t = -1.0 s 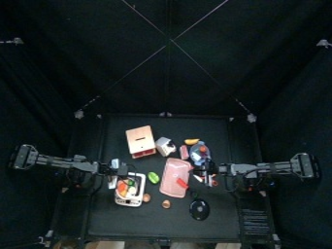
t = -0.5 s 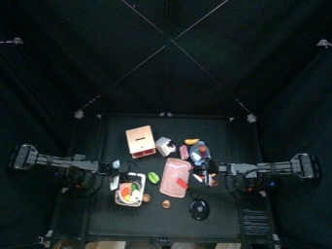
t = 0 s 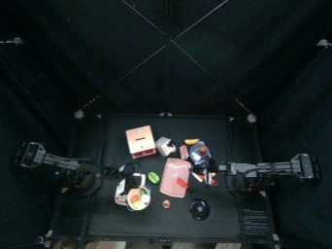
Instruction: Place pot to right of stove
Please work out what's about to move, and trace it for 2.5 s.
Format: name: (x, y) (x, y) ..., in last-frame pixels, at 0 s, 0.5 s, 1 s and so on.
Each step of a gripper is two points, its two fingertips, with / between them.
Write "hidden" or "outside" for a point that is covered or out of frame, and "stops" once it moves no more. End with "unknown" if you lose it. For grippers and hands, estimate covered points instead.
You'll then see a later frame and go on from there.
small pot of toy vegetables: (139, 199) (147, 208) (147, 213) (147, 205) (147, 197) (147, 197)
robot's left gripper: (137, 183)/(137, 186) (146, 196)/(146, 199) (149, 202)/(149, 204) (149, 196)/(148, 198) (149, 186)/(149, 189) (149, 184)/(148, 191)

